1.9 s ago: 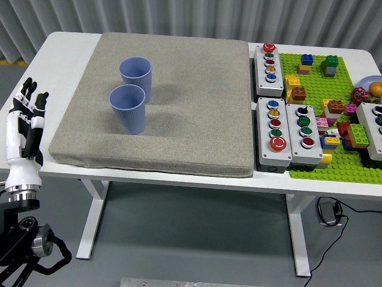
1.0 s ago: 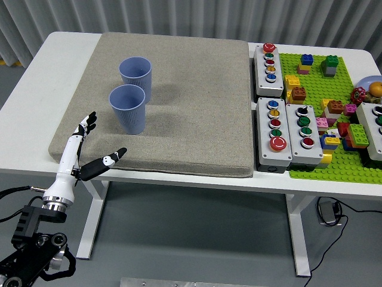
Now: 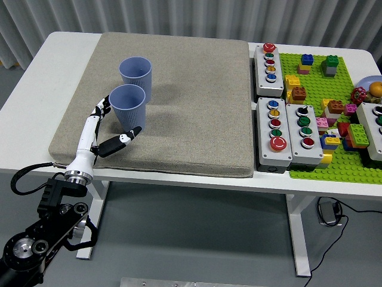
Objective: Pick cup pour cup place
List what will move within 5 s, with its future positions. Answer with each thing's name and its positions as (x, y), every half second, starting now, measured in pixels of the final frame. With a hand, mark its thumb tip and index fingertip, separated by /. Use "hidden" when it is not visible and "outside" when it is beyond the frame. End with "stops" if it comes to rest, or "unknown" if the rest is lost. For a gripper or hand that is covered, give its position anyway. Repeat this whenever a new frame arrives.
blue ribbed cup: (128, 109) (128, 109) (128, 109) (128, 109) (130, 108) (129, 108) (131, 109) (123, 103) (100, 82) (103, 70) (103, 60)
white and black robot hand: (140, 129)/(110, 95) (142, 121)/(111, 91) (143, 115)/(111, 86) (145, 112)/(113, 84) (149, 113)/(117, 84) (147, 112)/(118, 85) (148, 110)/(122, 88) (139, 105)/(114, 82) (116, 91)/(93, 61) (119, 83)/(100, 48) (119, 74)/(103, 39)

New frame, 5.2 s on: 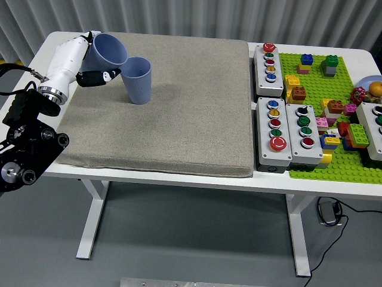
blue ribbed cup: (103, 56) (106, 53) (107, 50) (109, 50) (108, 49) (107, 48) (110, 47) (114, 44) (115, 41) stops
white and black robot hand: (119, 71)/(104, 35) (120, 70)/(110, 32) (118, 69)/(113, 30) (119, 69)/(116, 30) (116, 69)/(116, 30) (115, 68)/(116, 29) (118, 68)/(120, 29) (121, 66)/(125, 27) (122, 63)/(128, 25) stops

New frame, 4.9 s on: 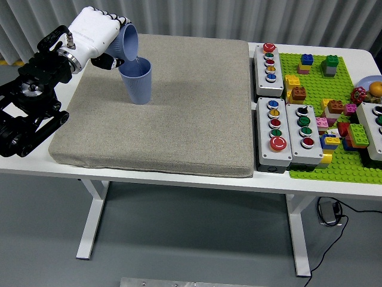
blue ribbed cup: (116, 40) (115, 42) (115, 42) (115, 42) (115, 38) (100, 23) (83, 17) (83, 41) (101, 83) (113, 96) (121, 102)
white and black robot hand: (123, 62)/(131, 23) (121, 63)/(131, 26) (120, 63)/(131, 26) (120, 63)/(131, 26) (121, 60)/(131, 22) (114, 40)/(108, 10) (105, 25)/(76, 7) (104, 47)/(70, 23) (120, 87)/(89, 62) (131, 100)/(102, 77) (138, 106)/(111, 84)

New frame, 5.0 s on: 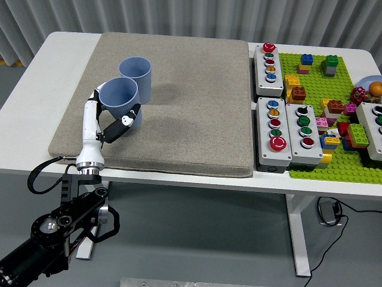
blue ribbed cup: (121, 102) (122, 105) (124, 108) (125, 106) (126, 108) (128, 109) (129, 109) (130, 113) stops
white and black robot hand: (138, 106)/(111, 84) (138, 108)/(112, 87) (140, 111)/(114, 90) (141, 109)/(116, 88) (143, 110)/(118, 88) (145, 111)/(119, 89) (146, 112)/(118, 87) (146, 111)/(115, 83) (146, 110)/(115, 81) (142, 110)/(111, 80) (105, 73)/(74, 48)

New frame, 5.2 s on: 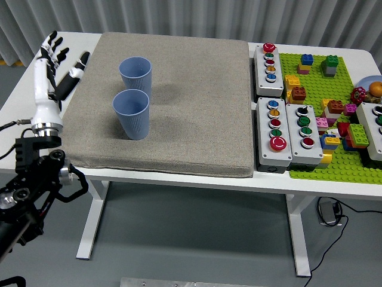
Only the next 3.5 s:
white and black robot hand: (87, 54)/(56, 33) (20, 30)/(13, 10) (4, 29)/(2, 8) (1, 37)/(0, 8) outside outside outside outside

